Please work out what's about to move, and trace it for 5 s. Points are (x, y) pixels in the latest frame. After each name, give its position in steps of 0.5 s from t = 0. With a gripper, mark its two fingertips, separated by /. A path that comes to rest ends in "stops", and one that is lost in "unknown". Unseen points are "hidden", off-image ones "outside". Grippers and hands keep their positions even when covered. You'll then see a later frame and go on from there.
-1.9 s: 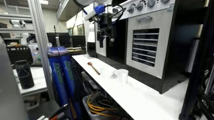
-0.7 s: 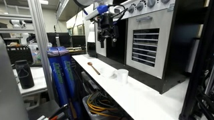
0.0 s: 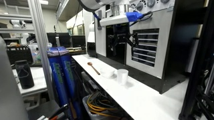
gripper: (132, 54)/(116, 55) (132, 61)/(116, 63) (132, 66)/(117, 69) (132, 66)/(117, 69) (132, 66)/(117, 69) (130, 67)/(116, 70) (131, 72)/(116, 75) (129, 76)/(114, 78) (129, 77)/(114, 77) (130, 78)/(116, 79) (129, 79)/(119, 80)

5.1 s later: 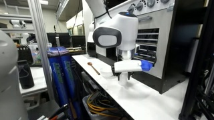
white plastic cup: (122, 77) (123, 76) (123, 77) (125, 78) (121, 64) (115, 56) (113, 54) (111, 53) (110, 55) (110, 58) (110, 60)
gripper: (129, 79)/(119, 80) (125, 79)/(123, 79) (125, 79)/(124, 79) (128, 78)/(126, 78) (124, 63)/(123, 63) (117, 52)/(116, 52) (117, 51)/(116, 51) (114, 49)/(113, 49) (112, 50)/(111, 50) (113, 53)/(111, 53) (112, 55)/(111, 55)

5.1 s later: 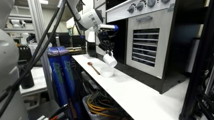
white plastic cup: (110, 60) (111, 61) (110, 62) (111, 63) (113, 63) (112, 62) (111, 61) (111, 60) stops

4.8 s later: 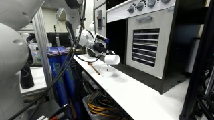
white plastic cup: (112, 59) (112, 59) (113, 58) (114, 58) (113, 57) (113, 55) (112, 55) (111, 55) (111, 55) (111, 52) (108, 50)
gripper: (112, 54)/(112, 53) (112, 53)/(112, 53) (113, 53)/(112, 52) (114, 52)/(113, 52) (113, 51)/(112, 51) (112, 51)/(112, 50) (112, 51)/(111, 50) (111, 51)/(111, 50) (111, 50)/(110, 50) (111, 47)/(111, 47) (110, 45)/(109, 45)

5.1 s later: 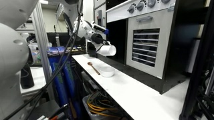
white plastic cup: (108, 50) (106, 49) (105, 48) (109, 51) (111, 51) (110, 51) (109, 52) (113, 56) (116, 59) (117, 63) (117, 67)
gripper: (109, 45)/(108, 44) (104, 40)/(103, 40) (105, 42)/(104, 42) (109, 47)/(108, 48) (109, 47)/(108, 48) (107, 49)/(106, 49) (107, 50)/(106, 50) (111, 54)/(109, 54) (117, 60)/(115, 60) (121, 59)/(120, 59) (120, 66)/(118, 66)

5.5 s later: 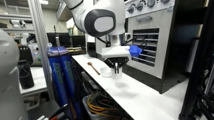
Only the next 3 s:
white plastic cup: (117, 71) (118, 74) (118, 75) (116, 76) stops
gripper: (118, 72)/(116, 72) (119, 75)/(117, 75) (119, 76)/(117, 76) (118, 77)/(115, 77) (121, 78)/(111, 79) (130, 80)/(114, 81) (125, 60)/(108, 62)

